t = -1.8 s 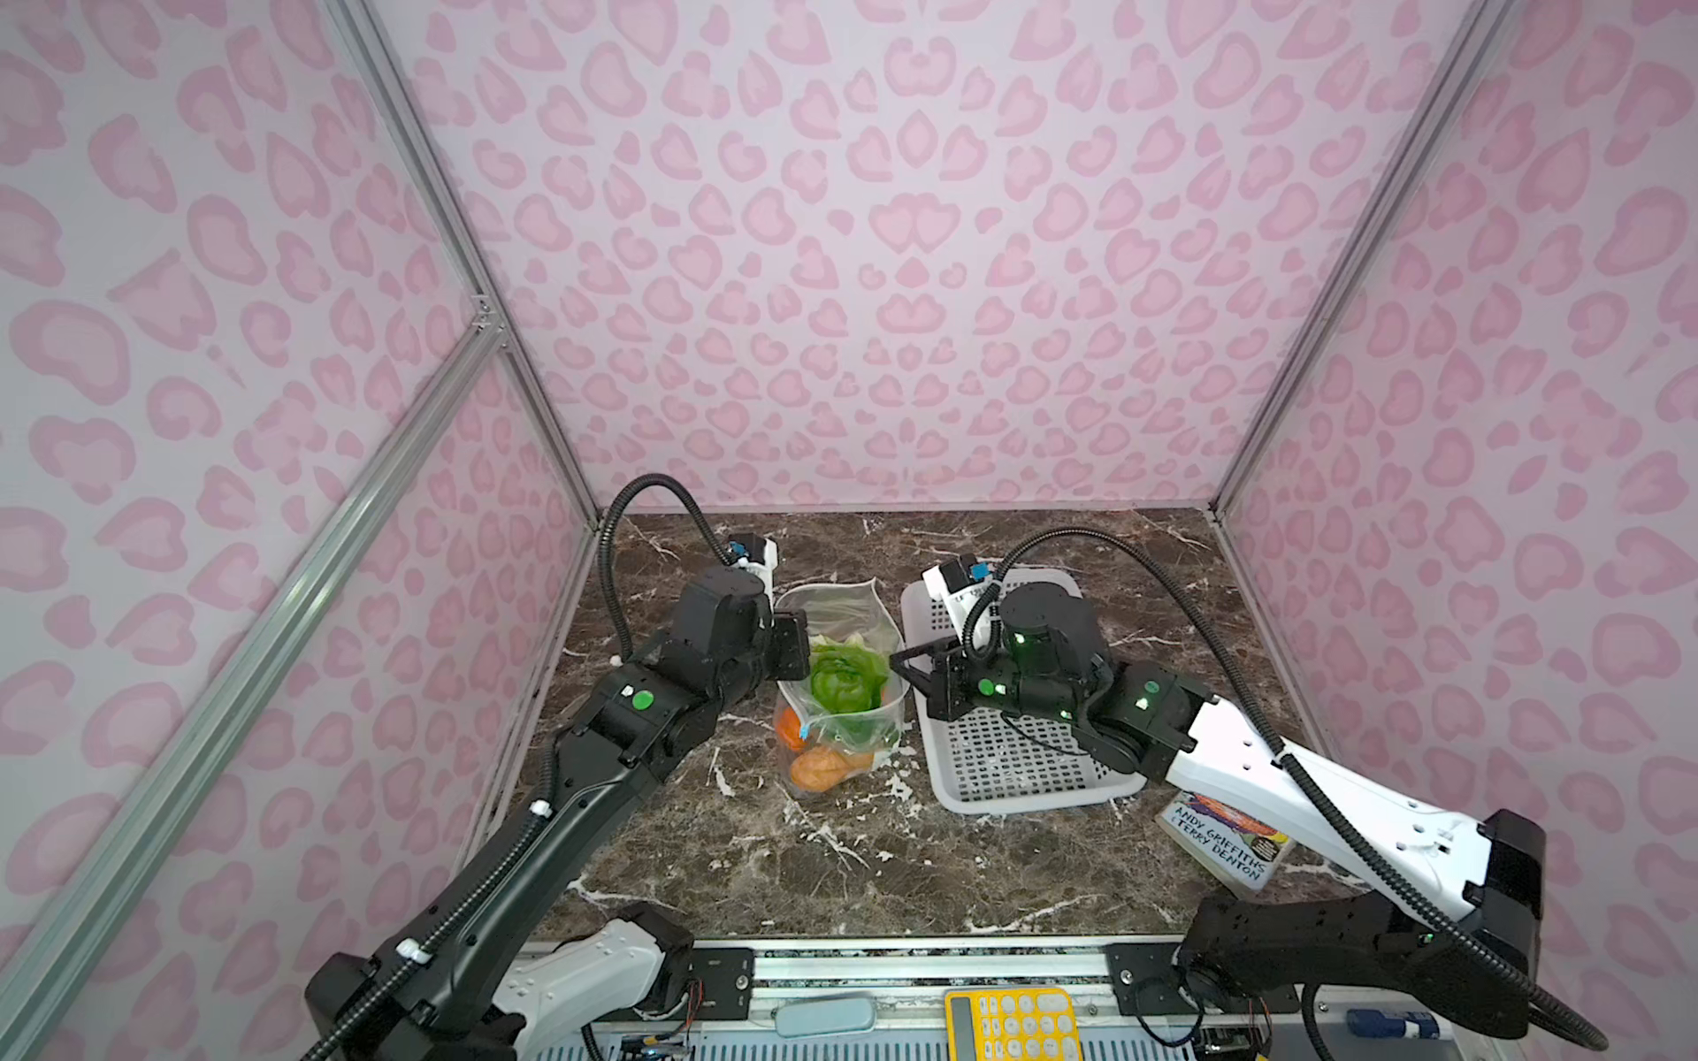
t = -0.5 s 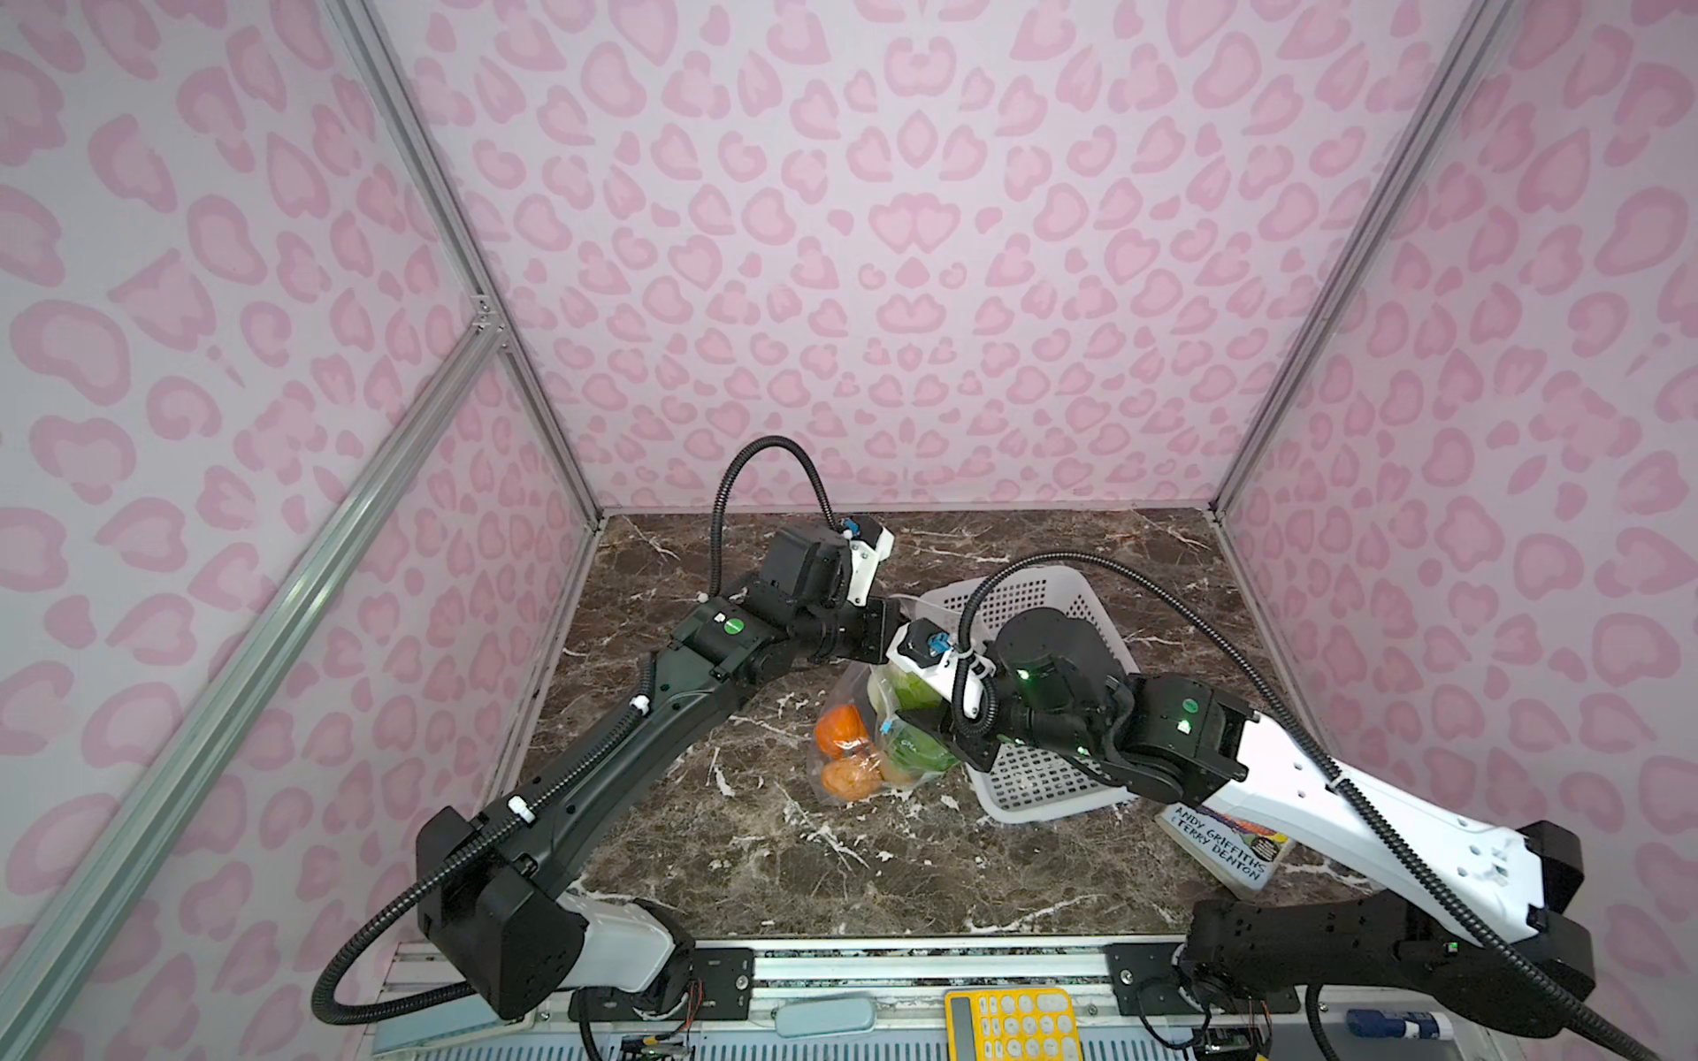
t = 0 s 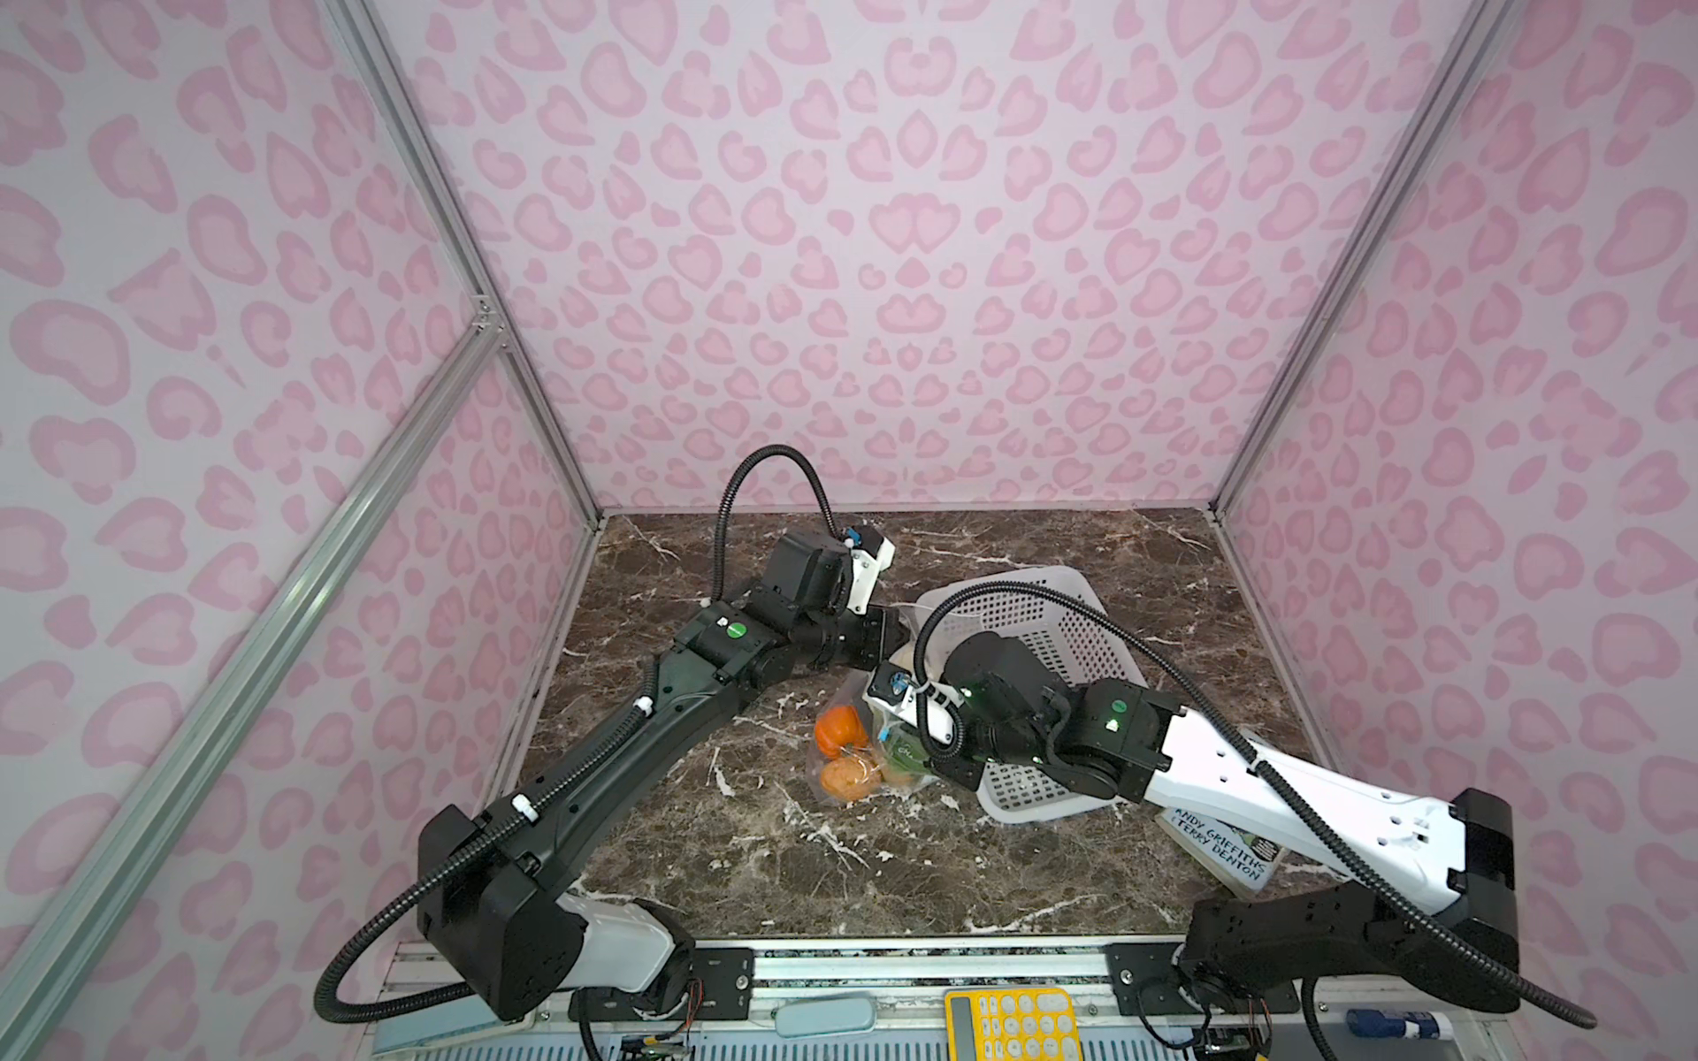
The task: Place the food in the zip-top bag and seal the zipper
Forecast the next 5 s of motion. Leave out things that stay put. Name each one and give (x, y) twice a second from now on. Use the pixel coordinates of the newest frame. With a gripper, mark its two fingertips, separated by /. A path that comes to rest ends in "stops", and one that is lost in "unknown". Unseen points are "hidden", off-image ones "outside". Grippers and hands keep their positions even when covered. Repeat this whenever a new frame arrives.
clear zip-top bag of vegetables: (883, 714) (873, 692) (865, 689) (860, 687) (860, 689) stops
robot's left gripper: (909, 636)/(912, 636) (803, 601)/(867, 604) (765, 612)/(820, 625) (805, 616)/(860, 652) (835, 606)/(867, 634) (847, 616)/(858, 626) (861, 625)/(862, 626) (859, 632)/(860, 633) (859, 637)/(859, 637) (856, 635)/(856, 636) (844, 637)/(845, 637)
robot's right gripper: (905, 728)/(906, 725) (895, 678)/(896, 677) (875, 624)/(877, 622) (871, 621)/(872, 620) (870, 631)/(871, 630) (872, 628)/(874, 627) (873, 629)/(877, 626) (857, 626)/(872, 594) (844, 627)/(852, 601) (850, 625)/(850, 624) (855, 631)/(856, 628)

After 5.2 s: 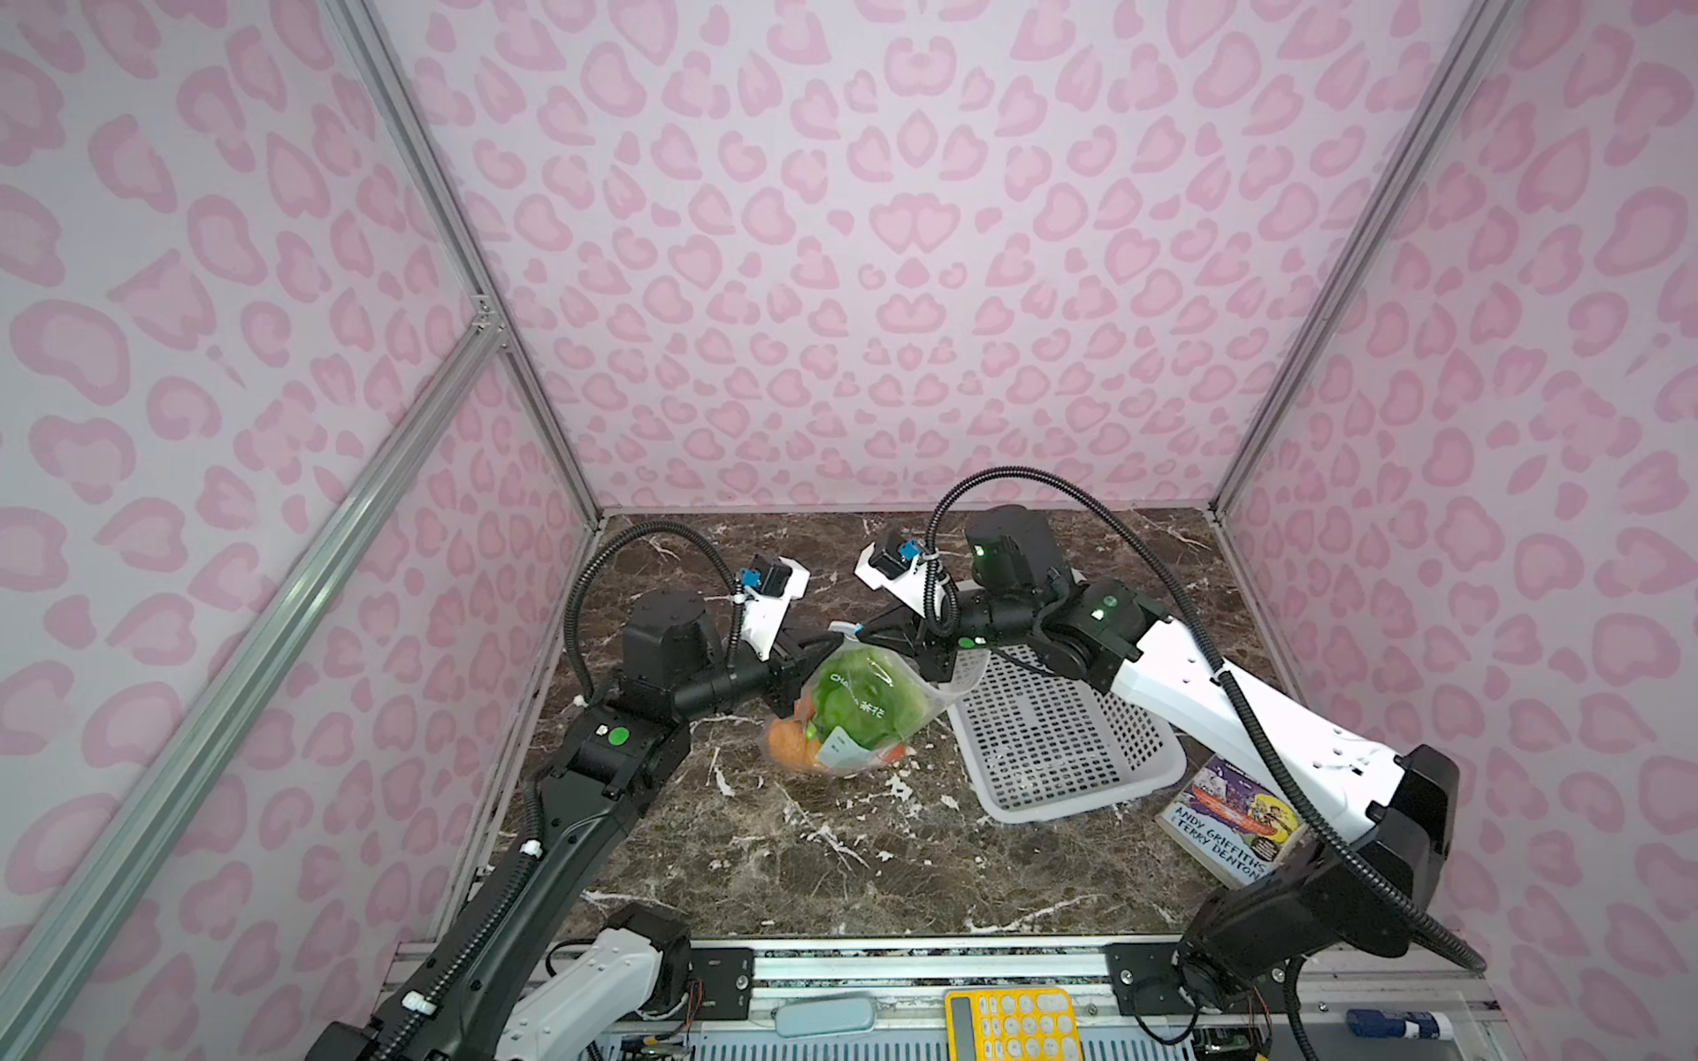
clear zip-top bag of vegetables: (865, 700) (851, 691) (842, 680) (846, 677) (849, 676) (848, 677) (847, 678) (846, 679) (821, 707) (792, 727) (789, 705)
robot's left gripper: (840, 635)/(841, 636) (801, 614)/(802, 614) (768, 600)/(769, 600) (767, 599)/(768, 599) (770, 599)/(771, 600) (773, 599)/(774, 599) (781, 595)/(781, 595) (782, 594)/(782, 594) (697, 578)/(762, 579) (588, 600)/(655, 568) (586, 602)/(652, 569)
robot's right gripper: (862, 634)/(864, 631) (882, 632)/(884, 629) (912, 646)/(914, 643) (956, 659)/(958, 657) (972, 660)/(974, 657) (971, 663)/(973, 660) (913, 633)/(946, 594) (862, 633)/(864, 632) (805, 660)/(806, 659) (800, 655)/(801, 654) (814, 607)/(817, 606)

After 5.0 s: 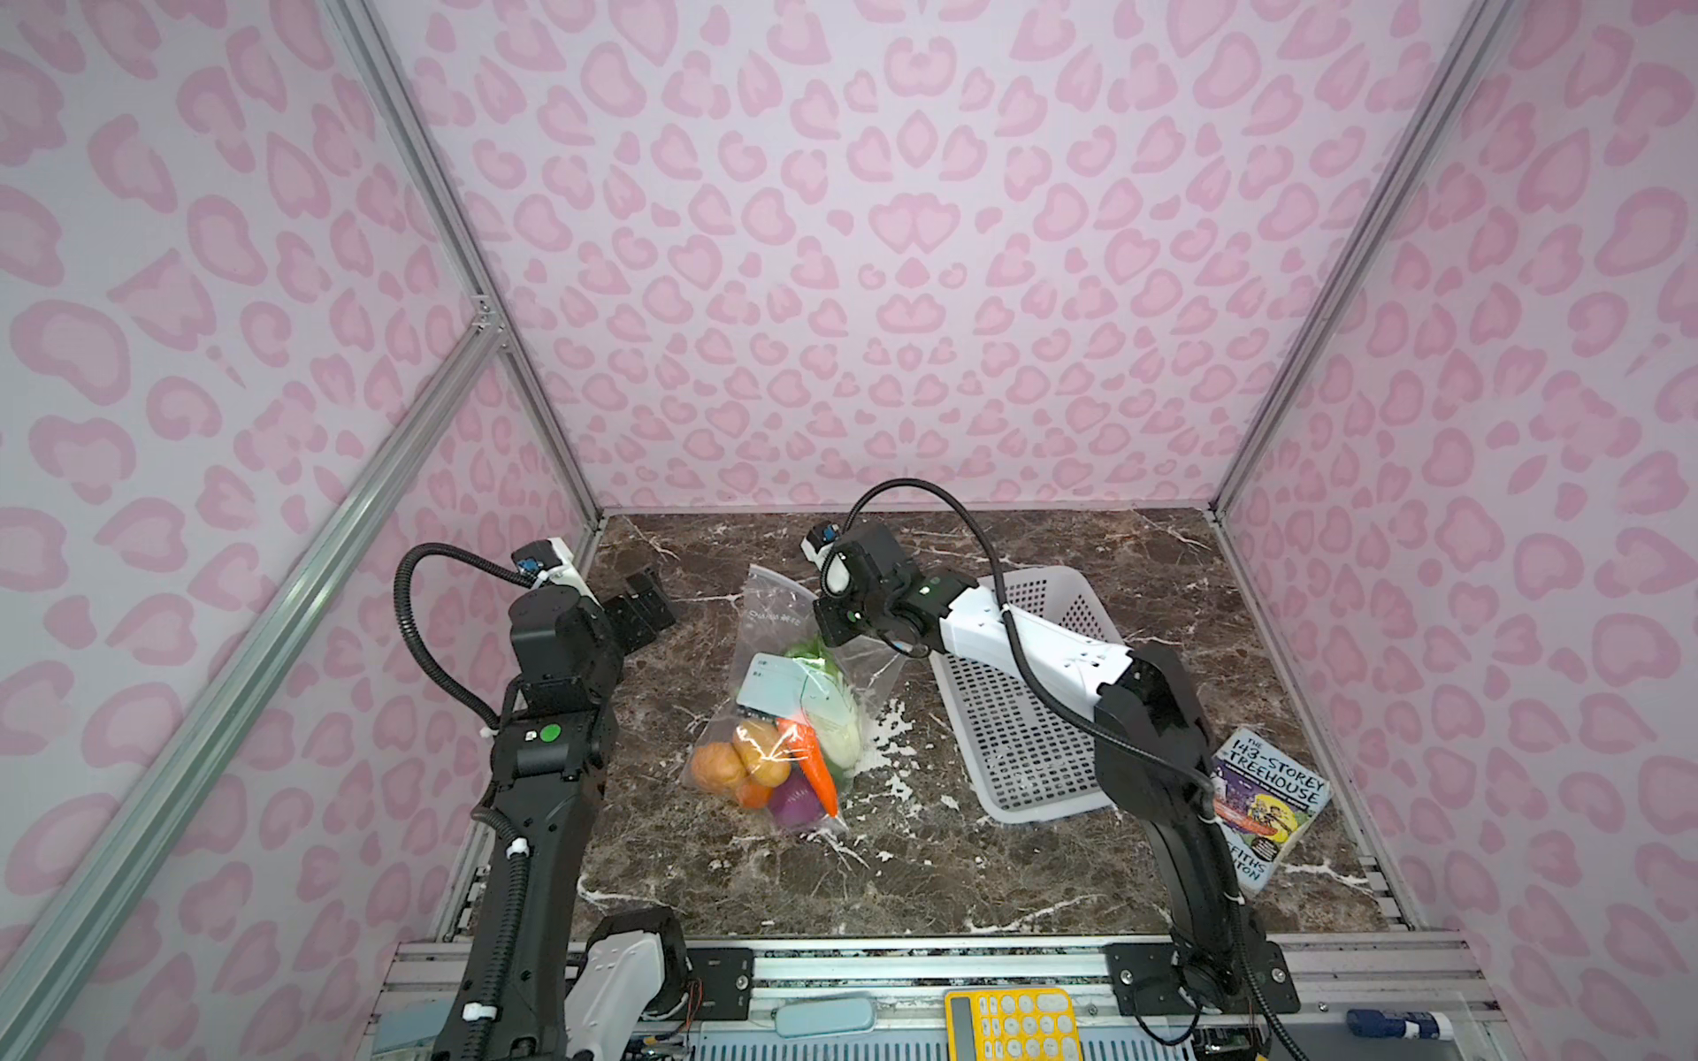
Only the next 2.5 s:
white perforated plastic basket: (1045, 692) (1045, 692) (1045, 692) (1029, 692) (1013, 692) (1007, 690)
robot's left gripper: (587, 602)/(653, 569) (579, 607)/(647, 574) (599, 623)/(662, 590) (601, 659)/(662, 623) (606, 681)/(670, 654) (635, 663)/(699, 647)
robot's right gripper: (816, 610)/(817, 609) (842, 550)/(879, 536) (1082, 584)/(1127, 582) (1143, 661)/(1187, 661) (1103, 668)/(1142, 663) (1107, 662)/(1152, 660)

